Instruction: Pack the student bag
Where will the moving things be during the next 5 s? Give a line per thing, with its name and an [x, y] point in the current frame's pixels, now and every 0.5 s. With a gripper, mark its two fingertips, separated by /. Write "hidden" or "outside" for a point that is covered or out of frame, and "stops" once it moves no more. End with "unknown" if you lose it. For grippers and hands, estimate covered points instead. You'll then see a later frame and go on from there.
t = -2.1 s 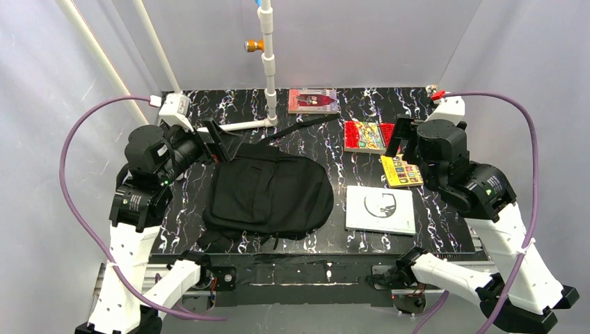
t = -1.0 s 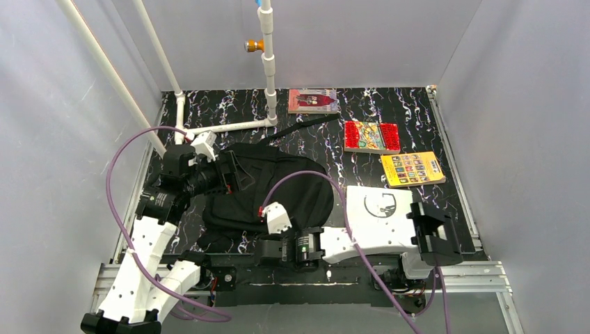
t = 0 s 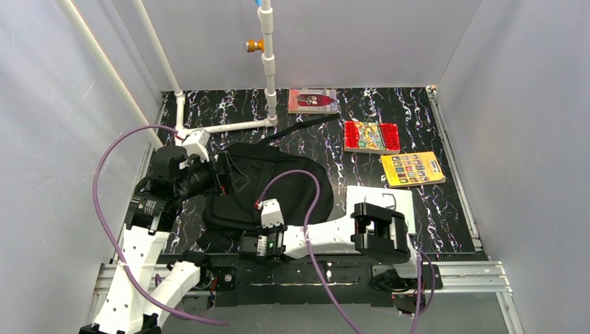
black backpack: [266, 192] [265, 195] [265, 191] [265, 189] [265, 188] [267, 187] [267, 187] [267, 187] [263, 190] [257, 197] [262, 212]
robot's left gripper: [224, 177]/[248, 178] [243, 199]/[262, 200] [250, 227]/[267, 210] [259, 214]/[259, 214] [255, 211]/[256, 210] [266, 211]/[283, 213] [290, 205]/[301, 213] [292, 205]/[304, 214] [300, 213]/[300, 213] [283, 202]/[283, 202] [285, 209]/[285, 209]
robot's right gripper: [275, 238]/[282, 237] [277, 224]/[277, 224] [276, 216]/[276, 216] [278, 220]/[278, 220] [318, 209]/[318, 209] [315, 213]/[315, 213] [312, 210]/[312, 210] [311, 213]/[311, 213] [317, 216]/[317, 216] [311, 193]/[311, 193] [337, 181]/[337, 181]

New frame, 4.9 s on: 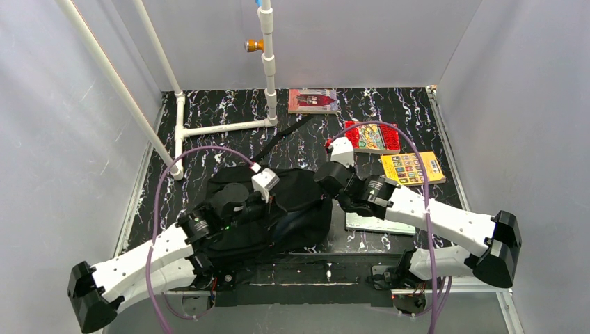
black backpack: [263, 212] [262, 211] [265, 209] [271, 208] [276, 206] [282, 204] [282, 204] [281, 204] [281, 204] [277, 208] [276, 209]
robot's left gripper: [287, 210]/[287, 210] [297, 211]/[297, 211] [304, 212]/[304, 212] [296, 197]/[298, 199] [310, 187]/[326, 197] [314, 186]/[333, 194] [316, 181]/[330, 184] [316, 185]/[335, 189] [324, 184]/[324, 184] [311, 192]/[311, 192] [314, 199]/[314, 199]
robot's right gripper: [337, 180]/[337, 180] [333, 164]/[333, 164] [312, 147]/[312, 147] [328, 149]/[328, 149] [328, 153]/[328, 153] [328, 155]/[328, 155] [328, 156]/[328, 156] [327, 156]/[327, 156] [329, 157]/[329, 157] [319, 153]/[319, 153] [290, 141]/[290, 141]

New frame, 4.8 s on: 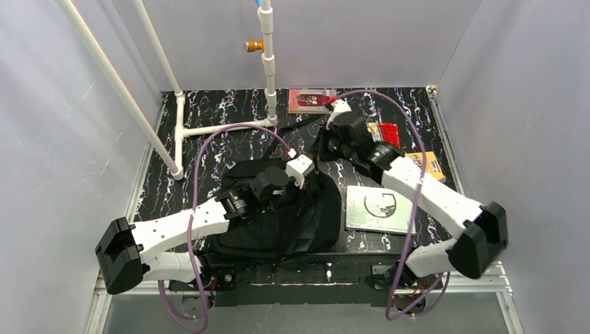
black backpack: [277, 209] [276, 209] [275, 205] [274, 199] [272, 195] [266, 195] stops
robot's left gripper: [312, 197]/[312, 197] [314, 201]/[314, 201] [311, 200]/[311, 200] [293, 173]/[293, 173] [293, 168]/[293, 168] [289, 155]/[289, 155] [276, 168]/[276, 168] [284, 168]/[303, 182] [335, 209]/[355, 216] [346, 207]/[365, 210] [348, 204]/[358, 207]
robot's right gripper: [310, 149]/[310, 149] [285, 141]/[285, 141] [278, 137]/[278, 137] [313, 163]/[330, 159] [319, 179]/[342, 177] [298, 177]/[313, 179] [317, 174]/[342, 175] [400, 175]/[423, 192] [411, 190]/[430, 210] [403, 194]/[421, 214] [402, 199]/[412, 211]

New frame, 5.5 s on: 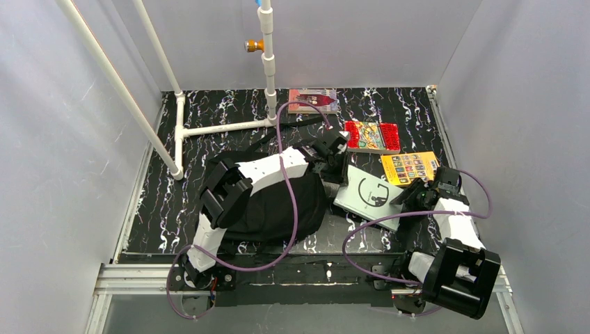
pale green book: [371, 197] [367, 195] [363, 193] stops
robot's left gripper: [344, 182]/[348, 183] [342, 163]/[344, 163] [333, 166]/[343, 166] [341, 194]/[355, 199] [337, 194]/[350, 198] [338, 200]/[351, 206] [342, 203]/[357, 204] [340, 208]/[358, 202] [341, 203]/[358, 200] stops
robot's right gripper: [391, 201]/[401, 212] [372, 187]/[396, 198] [373, 188]/[396, 198] [388, 198]/[396, 206] [398, 188]/[404, 197] [395, 189]/[399, 195] [392, 196]/[394, 199] [394, 187]/[394, 187] [391, 184]/[398, 196] [378, 176]/[398, 186] [393, 181]/[400, 185]

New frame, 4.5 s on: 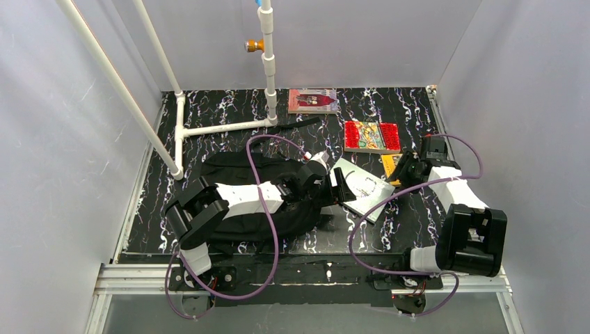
robot's left gripper: [338, 200]/[355, 198] [340, 200]/[356, 197] [338, 188]/[356, 187] [340, 204]/[357, 200] [342, 204]/[359, 198] [342, 206]/[357, 199] [344, 199]/[357, 193] [341, 193]/[353, 187] [336, 187]/[348, 182] [337, 188]/[348, 182] [334, 188]/[351, 188]
robot's right gripper: [389, 180]/[401, 187] [387, 180]/[397, 185] [362, 166]/[379, 172] [354, 167]/[368, 175] [355, 164]/[367, 173] [357, 161]/[368, 171] [359, 161]/[370, 171] [363, 166]/[376, 174] [368, 191]/[380, 197] [373, 188]/[380, 192] [370, 181]/[376, 185]

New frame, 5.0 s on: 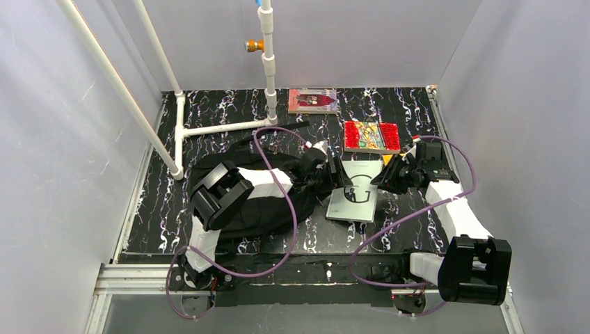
pale green book: [355, 191] [357, 196] [355, 195] [351, 193] [349, 194] [348, 193] [349, 193] [349, 180] [347, 171] [343, 171] [342, 171]
robot's left gripper: [336, 187]/[352, 185] [335, 189]/[353, 190] [338, 189]/[355, 191] [339, 193]/[354, 195] [335, 190]/[350, 198] [334, 184]/[349, 197] [326, 195]/[337, 199] [329, 197]/[343, 199] [334, 188]/[347, 188] [335, 196]/[348, 196] [333, 196]/[346, 195]
robot's right gripper: [371, 181]/[378, 186] [365, 178]/[371, 183] [379, 184]/[391, 192] [375, 192]/[381, 197] [370, 180]/[374, 184] [369, 176]/[379, 184] [368, 193]/[382, 203] [366, 198]/[373, 203] [363, 168]/[369, 175] [327, 164]/[334, 171] [335, 145]/[354, 149]

